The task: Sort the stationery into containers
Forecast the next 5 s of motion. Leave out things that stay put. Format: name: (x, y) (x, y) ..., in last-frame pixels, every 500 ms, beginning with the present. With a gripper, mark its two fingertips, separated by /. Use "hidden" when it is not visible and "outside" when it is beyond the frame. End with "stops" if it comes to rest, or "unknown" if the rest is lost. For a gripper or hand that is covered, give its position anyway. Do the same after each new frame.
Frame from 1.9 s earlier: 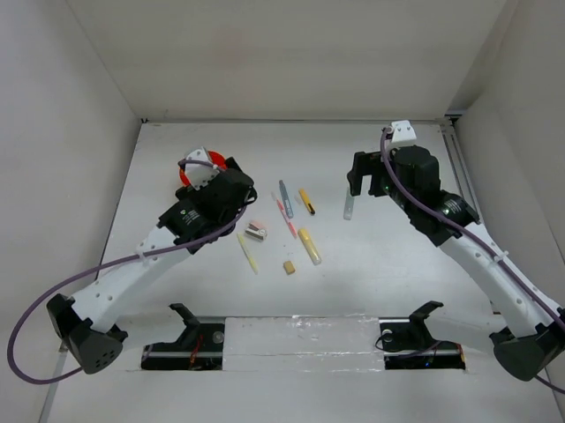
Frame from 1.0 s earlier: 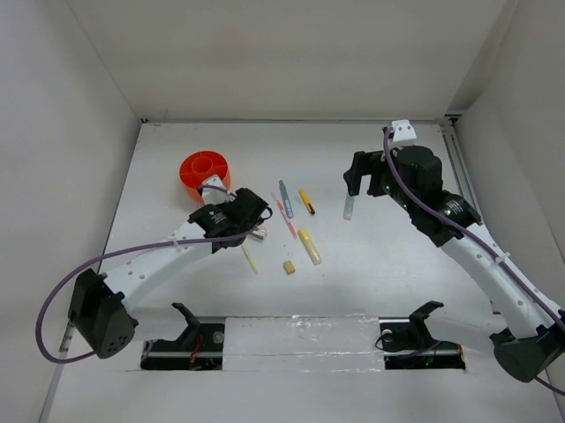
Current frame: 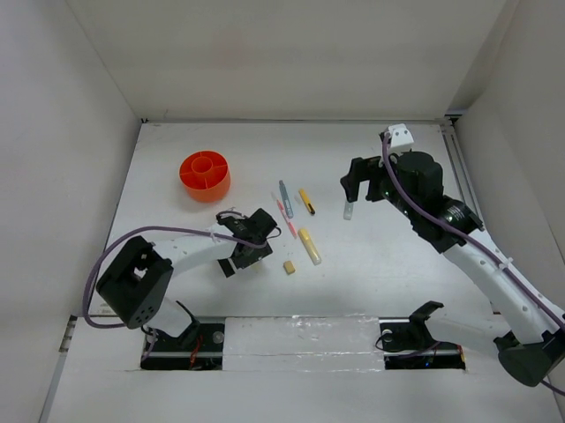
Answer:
thin yellow pen: (247, 253) (247, 253) (245, 251) (240, 244) (234, 219) (230, 199) (230, 196) (230, 195) (232, 195) (253, 205) (298, 228)
robot's left gripper: (234, 269)/(260, 256) (236, 268)/(256, 258) (245, 261)/(250, 258) (244, 262)/(245, 261) (234, 224)/(235, 224) (234, 216)/(235, 215) (234, 212)/(235, 212) (234, 212)/(236, 212) (235, 213)/(237, 213) (251, 214)/(253, 214) (296, 235)/(297, 235)
robot's right gripper: (343, 178)/(375, 170) (342, 180)/(373, 172) (341, 181)/(373, 172) (332, 185)/(361, 175) (303, 205)/(319, 197) (291, 201)/(302, 195) (291, 197)/(300, 192) (291, 202)/(300, 198) (297, 199)/(300, 198) (305, 194)/(305, 194) (335, 157)/(335, 157)

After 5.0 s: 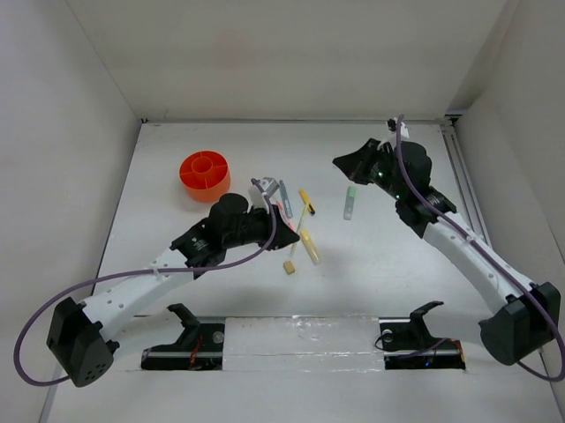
thin yellow pen: (299, 229) (312, 219) (313, 222) (313, 219) (312, 218) stops
clear pen cap: hidden (331, 170) (325, 170) (323, 171) stops
robot's left gripper: (297, 235)/(298, 235) (309, 228)/(310, 229) (312, 229)/(313, 230) (311, 226)/(311, 227) stops
robot's right gripper: (336, 159)/(336, 159) (333, 169)/(333, 169) (327, 165)/(327, 165) (325, 169)/(325, 169) stops

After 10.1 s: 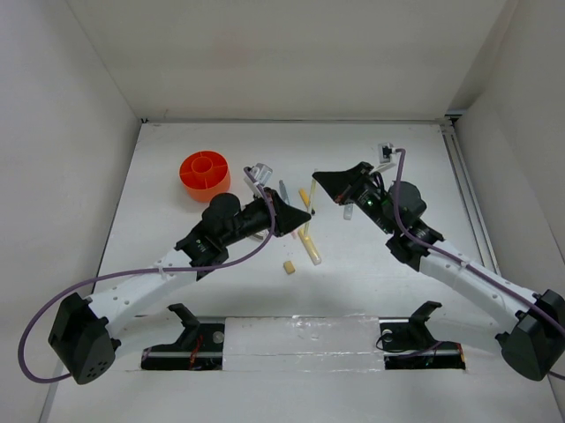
thin yellow pen: (310, 204) (310, 202) (310, 202) (305, 195) (294, 183) (260, 155) (226, 135) (221, 146) (223, 163) (223, 167) (223, 168)
clear pen cap: (314, 175) (314, 174) (313, 174) (308, 168) (295, 158) (260, 130) (227, 109) (226, 123) (230, 146) (229, 155) (228, 157)
robot's left gripper: (308, 212)/(309, 213) (308, 210)/(309, 211) (308, 211)/(309, 211) (309, 202)/(310, 203) (303, 193)/(305, 194) (252, 158)/(253, 158) (218, 142)/(220, 142) (219, 151)/(221, 151) (222, 162)/(223, 163) (219, 169)/(220, 170) (216, 170)/(221, 172)
robot's right gripper: (315, 174)/(315, 174) (314, 174)/(314, 174) (312, 174)/(312, 174) (303, 181)/(310, 181) (303, 173)/(320, 171) (327, 176)/(343, 168) (329, 190)/(347, 179) stops

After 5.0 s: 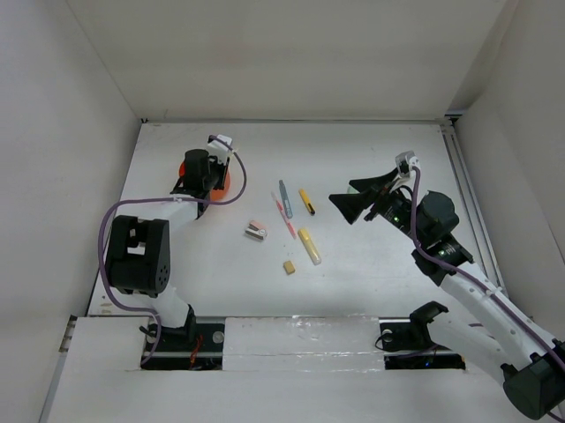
robot's left gripper: (216, 170)/(222, 172) (216, 169)/(223, 171) (217, 169)/(228, 172) (219, 156)/(234, 161) (195, 126)/(230, 129) (182, 140)/(212, 125) (211, 180)/(238, 166) (261, 208)/(289, 193) (274, 219)/(294, 209) (277, 228)/(292, 222) (281, 225)/(290, 221)
robot's right gripper: (330, 194)/(349, 181) (330, 194)/(349, 181) (327, 195)/(346, 182) (320, 197)/(340, 186) (296, 202)/(318, 191) (280, 218)/(295, 210) (284, 211)/(307, 201) (346, 159)/(375, 161) (345, 174)/(374, 174) stops

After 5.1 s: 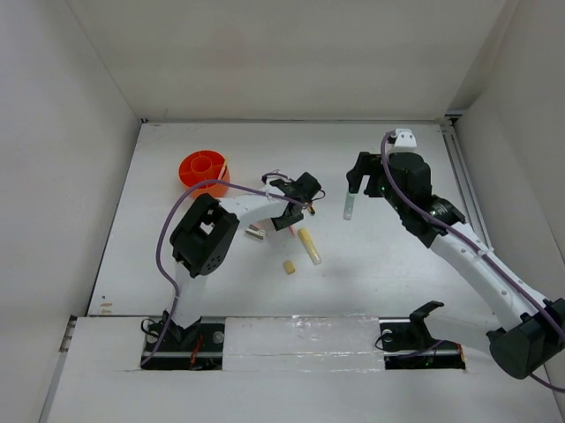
thin pink pen: (286, 219) (283, 219) (280, 220) hidden (205, 196) (211, 195) (216, 194) (218, 193) (234, 199) (264, 210) (275, 215)
clear pen cap: hidden hidden hidden (274, 196) hidden hidden hidden hidden hidden (298, 160) (288, 166)
robot's left gripper: (281, 225)/(289, 222) (283, 222)/(284, 222) (279, 226)/(281, 225) (234, 170)/(236, 170) (209, 199)/(211, 199) (215, 196)/(217, 196) (217, 197)/(219, 197) (217, 197)/(219, 196) (234, 201)/(235, 201) (263, 214)/(264, 215) (276, 219)/(277, 219)
robot's right gripper: (349, 173)/(376, 173) (350, 171)/(377, 172) (346, 170)/(373, 170) (306, 170)/(325, 166) (265, 188)/(277, 182) (266, 197)/(277, 192) (269, 197)/(278, 193) (273, 195)/(276, 194) (286, 199)/(286, 199) (302, 152)/(302, 152) (292, 159)/(292, 159)

